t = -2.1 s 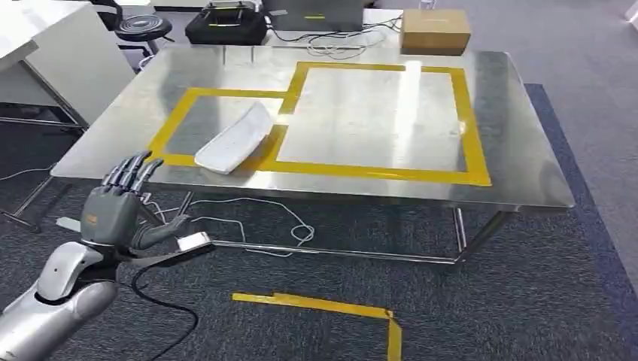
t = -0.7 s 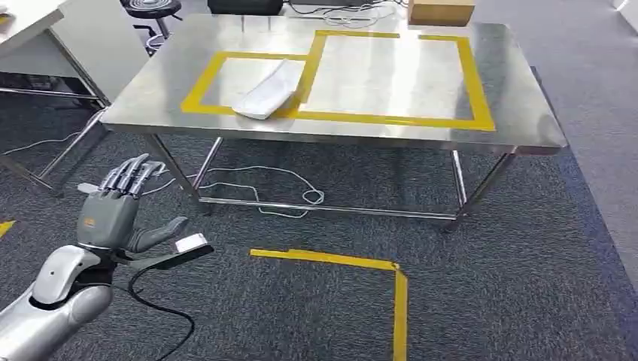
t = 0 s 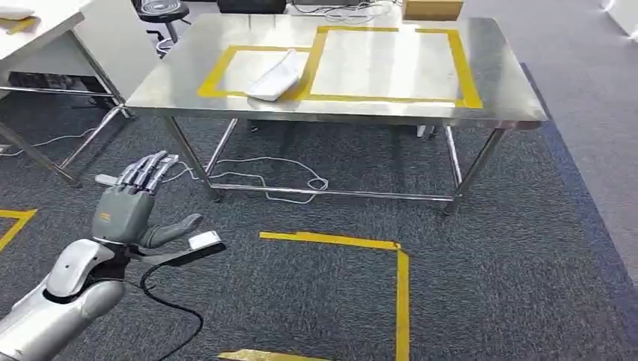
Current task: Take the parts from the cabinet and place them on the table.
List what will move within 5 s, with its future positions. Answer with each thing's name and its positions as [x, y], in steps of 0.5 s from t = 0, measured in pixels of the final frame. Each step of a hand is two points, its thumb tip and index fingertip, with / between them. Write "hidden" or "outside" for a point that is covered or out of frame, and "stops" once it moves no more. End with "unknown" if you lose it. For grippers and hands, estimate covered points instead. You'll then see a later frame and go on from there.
left robot hand: [200, 216]/[177, 157] [222, 218]/[202, 164] [212, 272]/[190, 234] [197, 290]/[171, 271] [176, 321]/[152, 318] [156, 341]/[121, 342] [151, 349]/[117, 349] [154, 350]/[124, 345] [156, 352]/[125, 348] [161, 359]/[133, 353] outside

